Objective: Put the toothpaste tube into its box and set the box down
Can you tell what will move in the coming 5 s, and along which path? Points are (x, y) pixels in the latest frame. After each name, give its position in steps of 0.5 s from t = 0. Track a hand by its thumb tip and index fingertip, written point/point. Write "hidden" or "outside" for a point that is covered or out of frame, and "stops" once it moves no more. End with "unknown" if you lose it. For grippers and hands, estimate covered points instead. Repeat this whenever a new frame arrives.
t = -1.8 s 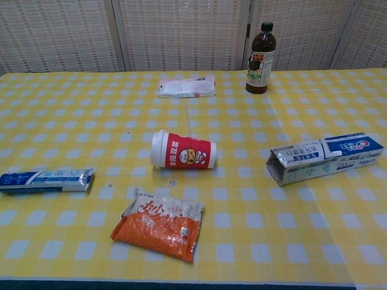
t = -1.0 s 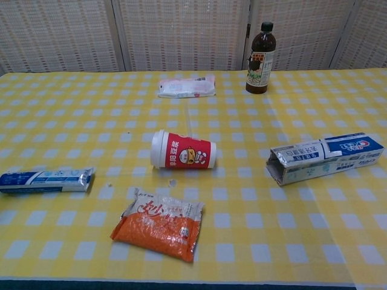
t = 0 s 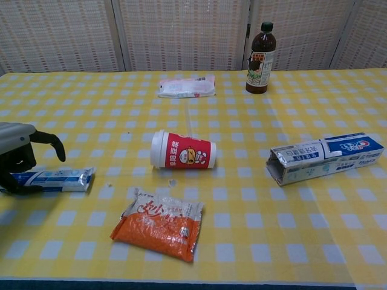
blue and white toothpaste tube: (44, 181) (44, 181) (41, 182) (52, 173) (56, 133) (46, 116) (37, 102) (29, 88) (26, 65) (32, 31) (54, 0)
Crest toothpaste box: (324, 158) (324, 158) (324, 158) (324, 158) (324, 158) (324, 158) (324, 158) (325, 159) (322, 149) (307, 114) (258, 95)
left robot hand: (44, 188)/(64, 161) (49, 191)/(66, 166) (61, 191)/(65, 173) (70, 173)/(71, 154) (48, 131)/(49, 108) (39, 114)/(34, 93) (31, 99)/(21, 81) (16, 77)/(8, 58) (5, 41)/(1, 23) outside outside
right robot hand: outside outside outside outside outside outside (351, 167)/(324, 131) (338, 167)/(321, 141) (331, 158)/(321, 132) (316, 132)/(316, 103) (267, 122)/(273, 91)

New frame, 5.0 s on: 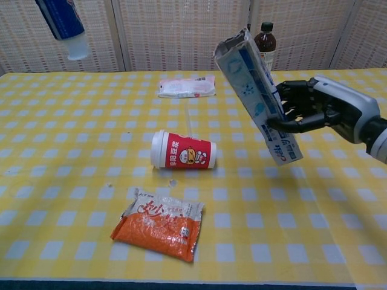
blue and white toothpaste tube: (54, 0) (86, 0) (107, 0) (111, 0) (121, 0) hidden hidden hidden hidden hidden hidden
Crest toothpaste box: (258, 95) (205, 101) (168, 105) (149, 99) (154, 79) (157, 65) (154, 67) (157, 72) (219, 89) (287, 117) (320, 158)
right robot hand: (267, 122)/(273, 91) (214, 128)/(222, 100) (180, 133)/(189, 105) (160, 125)/(172, 100) (163, 109)/(176, 85) (164, 99)/(178, 74) (162, 100)/(176, 74) (167, 104)/(180, 76) (231, 115)/(235, 84) (300, 134)/(293, 102) (332, 166)/(318, 132)

